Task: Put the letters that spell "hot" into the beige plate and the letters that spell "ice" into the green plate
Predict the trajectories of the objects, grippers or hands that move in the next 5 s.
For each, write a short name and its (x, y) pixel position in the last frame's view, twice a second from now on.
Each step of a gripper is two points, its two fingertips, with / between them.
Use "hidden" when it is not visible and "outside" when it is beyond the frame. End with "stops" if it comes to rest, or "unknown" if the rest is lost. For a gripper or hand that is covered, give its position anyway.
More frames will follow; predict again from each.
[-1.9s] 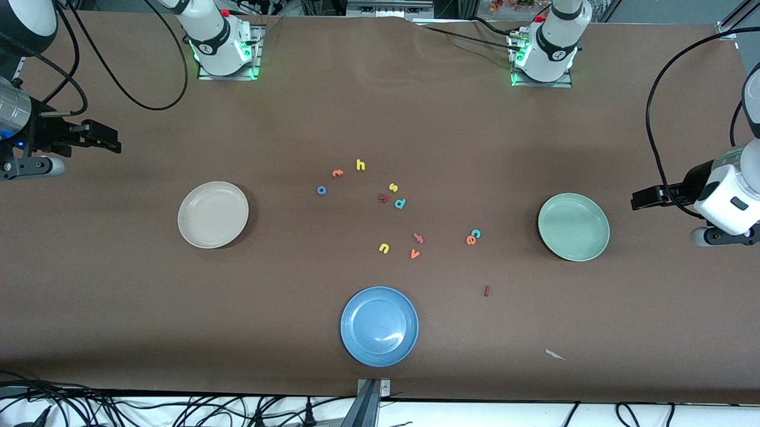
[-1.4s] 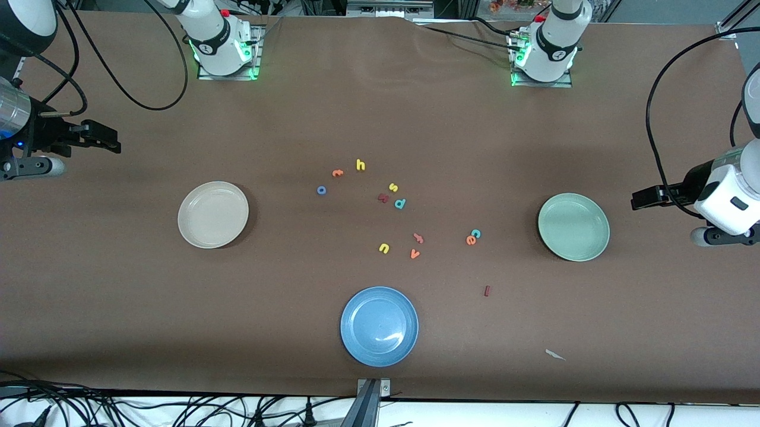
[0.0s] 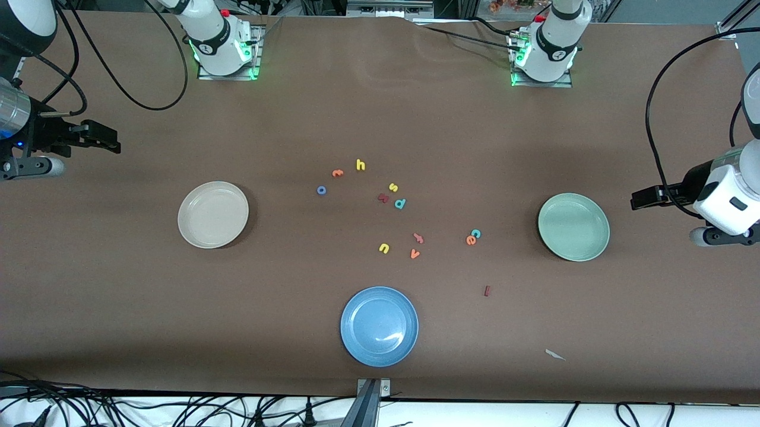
robot's left gripper: (633, 204)/(678, 201) (633, 204)/(678, 201) (633, 204)/(678, 201) (602, 203)/(644, 199) (550, 206)/(589, 201) (523, 207)/(559, 203) (488, 223)/(521, 219) (467, 234)/(498, 231) (463, 232)/(491, 230) (464, 231)/(487, 229) (460, 230)/(482, 228)
robot's right gripper: (73, 153)/(118, 149) (73, 153)/(118, 149) (73, 153)/(118, 149) (72, 155)/(117, 151) (81, 159)/(126, 155) (101, 164)/(145, 158) (119, 169)/(162, 161) (135, 178)/(176, 170) (191, 184)/(229, 180) (246, 189)/(282, 189) (282, 192)/(314, 193)

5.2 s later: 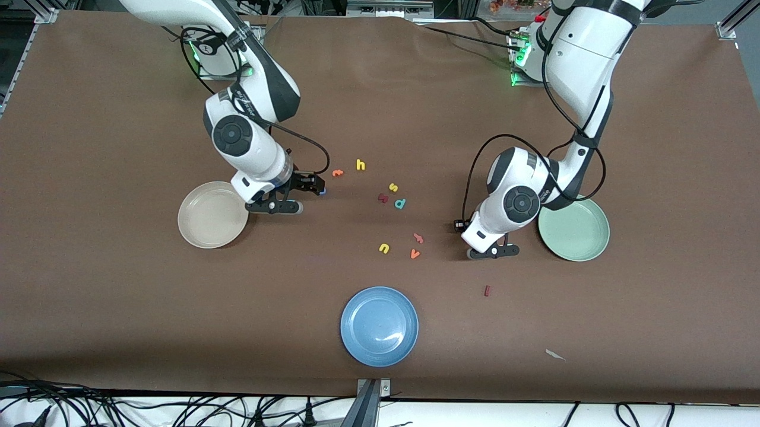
blue letter o: (321, 190) (321, 190) (321, 190) (321, 190) (321, 190) (321, 190) hidden hidden hidden hidden (235, 212)
robot's left gripper: (461, 229)/(477, 228) (463, 231)/(479, 229) (463, 233)/(479, 231) (464, 233)/(478, 231) (467, 233)/(475, 232) (494, 221)/(504, 221) (546, 212)/(555, 213) (556, 212)/(570, 214) (531, 225)/(562, 221) (489, 237)/(518, 223) (452, 244)/(480, 235)
robot's right gripper: (285, 191)/(317, 192) (295, 187)/(326, 189) (305, 191)/(335, 193) (309, 189)/(338, 192) (311, 189)/(337, 191) (314, 189)/(334, 191) (317, 190)/(331, 191) (319, 190)/(328, 191) (280, 193)/(290, 193) (210, 203)/(220, 201) (201, 202)/(221, 199)

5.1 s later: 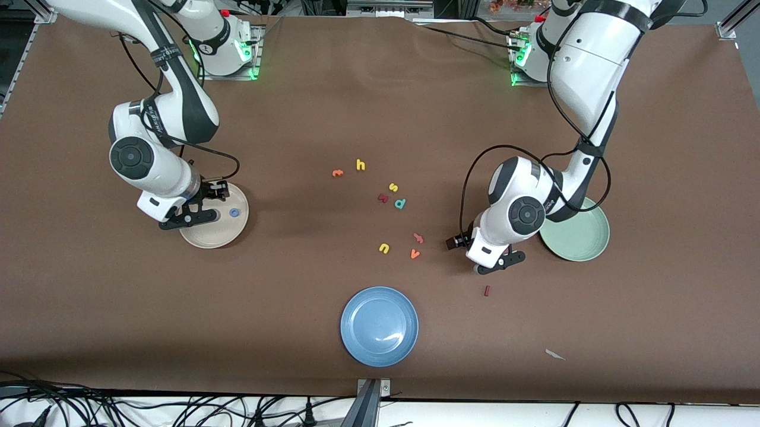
orange letter t: (337, 173) (337, 173) (337, 173) (337, 173) (337, 173) (337, 173) (337, 173) (337, 173) (337, 173) hidden (237, 194)
robot's left gripper: (452, 244)/(479, 235) (456, 244)/(482, 237) (458, 241)/(482, 236) (463, 242)/(484, 238) (468, 242)/(477, 240) (474, 241)/(483, 239) (540, 224)/(550, 225) (565, 226)/(574, 227) (551, 234)/(576, 236) (502, 265)/(533, 263) (489, 281)/(520, 279)
robot's right gripper: (201, 202)/(222, 198) (224, 196)/(245, 194) (285, 182)/(305, 185) (324, 173)/(342, 177) (330, 172)/(348, 175) (327, 169)/(345, 172) (327, 170)/(345, 173) (331, 172)/(343, 173) (332, 174)/(341, 175) (286, 185)/(297, 185) (216, 197)/(227, 196)

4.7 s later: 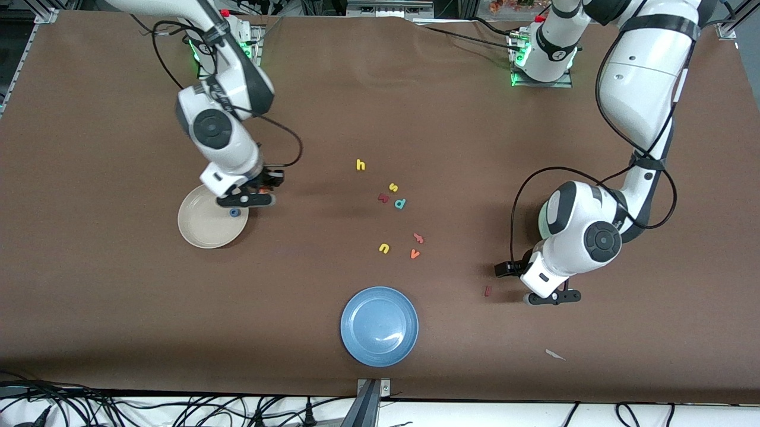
orange letter t: (264, 190) (217, 197) (222, 207) stops
dark red letter i: (487, 291) (487, 291) (487, 291) hidden hidden hidden hidden hidden (581, 221) stops
robot's left gripper: (498, 274)/(529, 272) (480, 283)/(511, 281) (472, 287)/(501, 284) (480, 287)/(488, 286) (482, 287)/(485, 287) (508, 274)/(511, 273) (558, 229)/(562, 229) (582, 215)/(587, 215) (588, 217)/(615, 221) (619, 202)/(655, 206) (628, 207)/(670, 207)
robot's right gripper: (258, 189)/(269, 188) (204, 198)/(216, 196) (196, 199)/(225, 194) (224, 192)/(255, 189) (301, 175)/(330, 178) (333, 164)/(362, 169) (342, 163)/(370, 169) (346, 162)/(372, 167) (351, 164)/(370, 167) (356, 167)/(365, 168) (346, 176)/(354, 177)

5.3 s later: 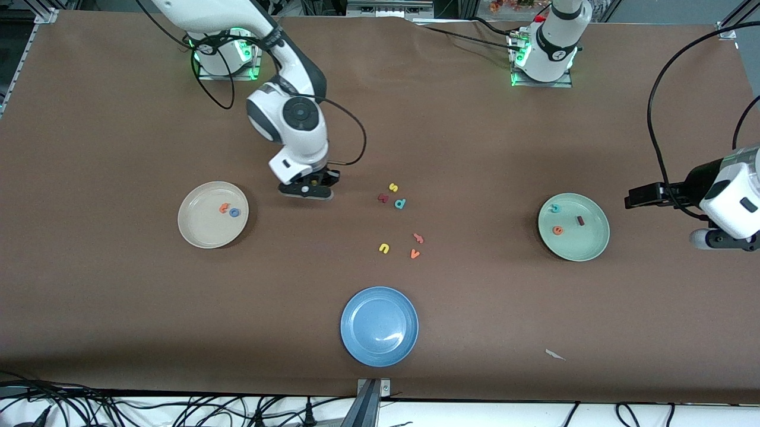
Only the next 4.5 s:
robot's left gripper: (627, 203)/(672, 204) (630, 201)/(674, 201) (632, 204)/(676, 203) (633, 205)/(676, 203) (642, 203)/(686, 201) (647, 203)/(692, 202) stops
robot's right gripper: (313, 187)/(322, 188) (241, 193)/(251, 192) (191, 200)/(201, 197) (182, 200)/(203, 195) (173, 203)/(208, 195) (164, 197)/(201, 191) (136, 169)/(178, 163) (98, 164)/(141, 162) (103, 155)/(147, 150) (100, 150)/(144, 145)

